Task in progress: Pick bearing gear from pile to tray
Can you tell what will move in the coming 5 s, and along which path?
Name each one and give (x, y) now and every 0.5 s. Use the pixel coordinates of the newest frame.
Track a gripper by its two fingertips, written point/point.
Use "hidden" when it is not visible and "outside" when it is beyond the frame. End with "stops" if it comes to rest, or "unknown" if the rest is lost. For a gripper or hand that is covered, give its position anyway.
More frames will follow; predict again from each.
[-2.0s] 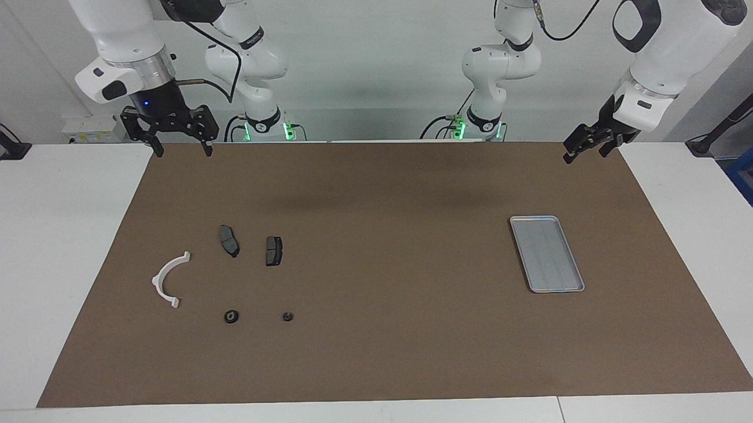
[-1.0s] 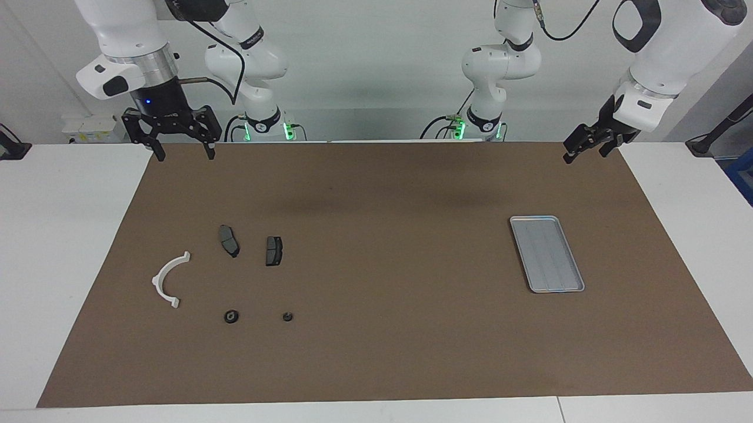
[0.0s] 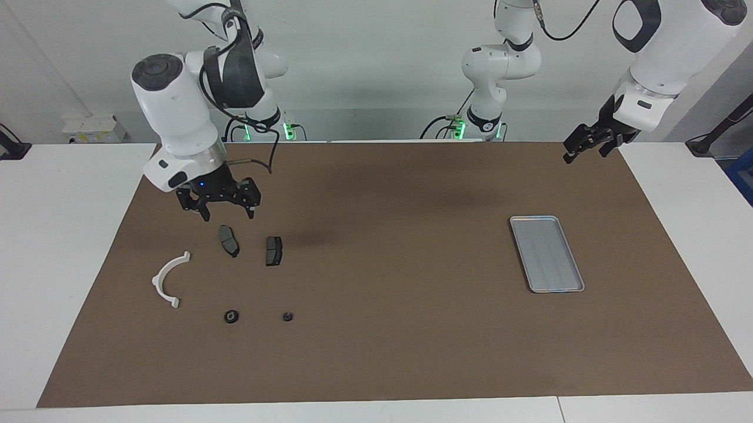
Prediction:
small black bearing gear: (287, 316) (287, 316) (287, 316) (287, 316) (287, 316) (287, 316) (287, 316) (288, 314) (296, 274) (382, 212) (424, 207)
robot's right gripper: (209, 218)/(249, 215) (249, 268)/(286, 267) (261, 304)/(295, 303) (269, 312)/(302, 312) (271, 317)/(303, 318) (275, 319)/(301, 319) (282, 320)/(295, 321) (284, 321)/(293, 321) (291, 277)/(301, 278) (370, 211)/(379, 214) (416, 206)/(425, 208)

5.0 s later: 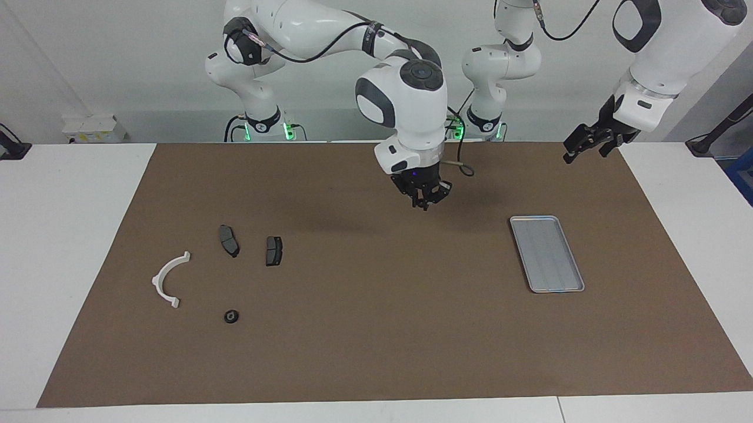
small black bearing gear: (424, 206) (427, 242) (426, 253) stops
robot's left gripper: (569, 160)/(603, 153) (569, 160)/(603, 153) (569, 160)/(603, 153) (569, 160)/(603, 153) (569, 160)/(603, 153) (569, 160)/(603, 153) (569, 160)/(602, 153) (518, 178)/(553, 174) (446, 226)/(478, 221) (421, 256)/(452, 250) (418, 260)/(444, 253)
robot's right gripper: (416, 205)/(425, 207) (422, 244)/(429, 247) (422, 254)/(429, 257) (414, 253)/(432, 260) (374, 251)/(407, 262) (287, 262)/(328, 263) (210, 298)/(252, 292) (203, 314)/(241, 308) (212, 321)/(249, 315) stops

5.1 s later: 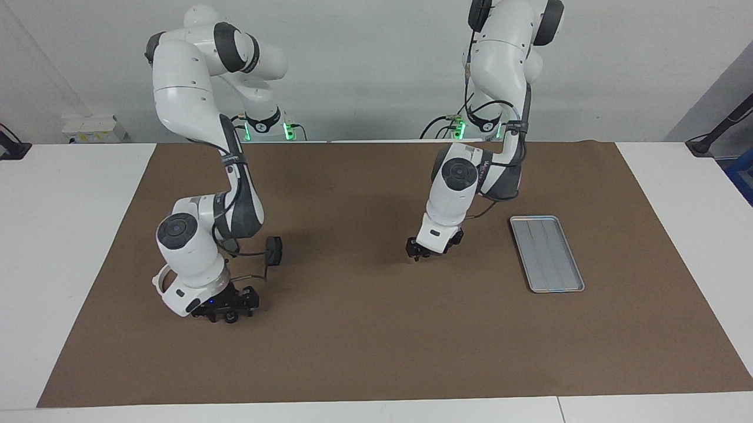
small black bearing gear: (426, 253) (426, 253) (426, 253) (426, 253) (433, 253) (489, 246) (530, 240) (540, 236) stops
large black bearing gear: (231, 316) (231, 316) (230, 315) (224, 291) (234, 211) (251, 174) (298, 157) (358, 157) (394, 194) (405, 224) (413, 242)
robot's left gripper: (418, 260)/(443, 253) (415, 259)/(435, 253) (414, 258)/(434, 251) (423, 257)/(430, 255) (430, 256)/(437, 253) (489, 247)/(497, 246) (530, 241)/(537, 240) (541, 236)/(549, 236) stops
robot's right gripper: (215, 320)/(249, 314) (224, 320)/(238, 318) (224, 319)/(238, 318) (217, 293)/(232, 291) (226, 211)/(242, 209) (246, 172)/(263, 171) (291, 158)/(307, 159) (351, 157)/(366, 159) (386, 195)/(399, 198) (402, 228)/(414, 231) (407, 244)/(419, 246)

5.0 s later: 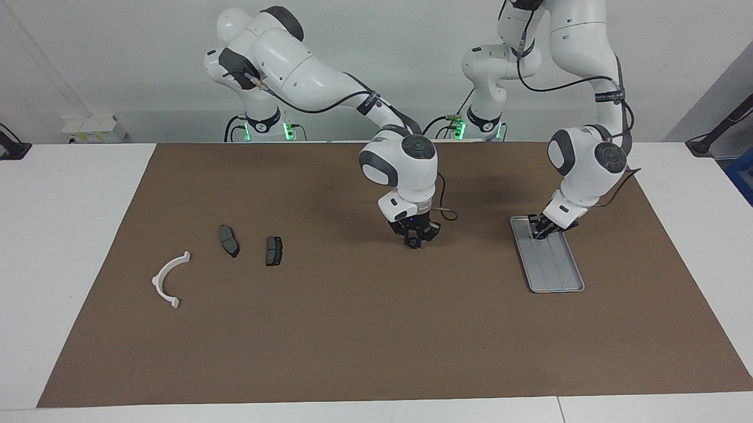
large black bearing gear: (413, 242) (413, 244) (413, 244) (413, 244) (413, 244) (413, 244) (413, 244) (413, 245) (436, 250) (532, 261) (548, 260)
robot's left gripper: (537, 236)/(545, 236) (527, 239)/(555, 238) (482, 249)/(512, 242) (452, 264)/(479, 254) (406, 257)/(433, 247) (408, 256)/(430, 247) (404, 254)/(424, 247) (409, 253)/(421, 249) (426, 254)/(436, 250) (532, 266)/(544, 264) (548, 264)/(559, 263)
robot's right gripper: (407, 244)/(419, 246) (407, 246)/(420, 249) (396, 244)/(426, 252) (365, 255)/(399, 263) (336, 246)/(372, 251) (269, 234)/(310, 232) (195, 203)/(240, 197) (175, 153)/(220, 151) (166, 144)/(211, 142) (169, 150)/(213, 148) (169, 151)/(213, 150)

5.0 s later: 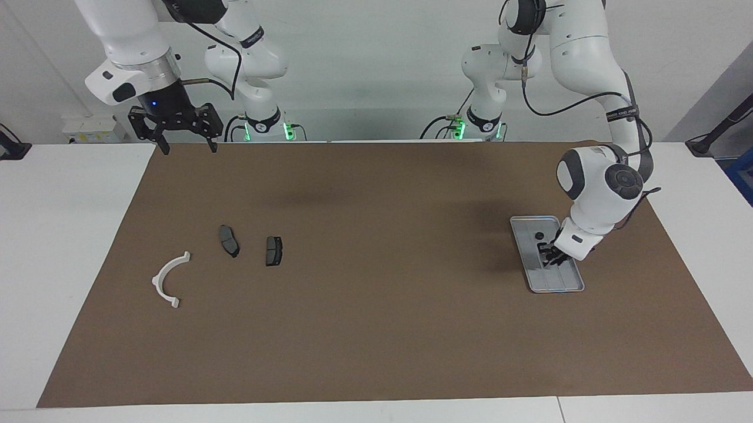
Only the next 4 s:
robot's left gripper: (548, 264)/(559, 263) (546, 263)/(557, 262) (545, 264)/(556, 263) (544, 261)/(567, 259) (565, 200)/(599, 198) (584, 173)/(619, 169) (585, 172)/(621, 169) (582, 170)/(618, 167) (572, 166)/(610, 165)

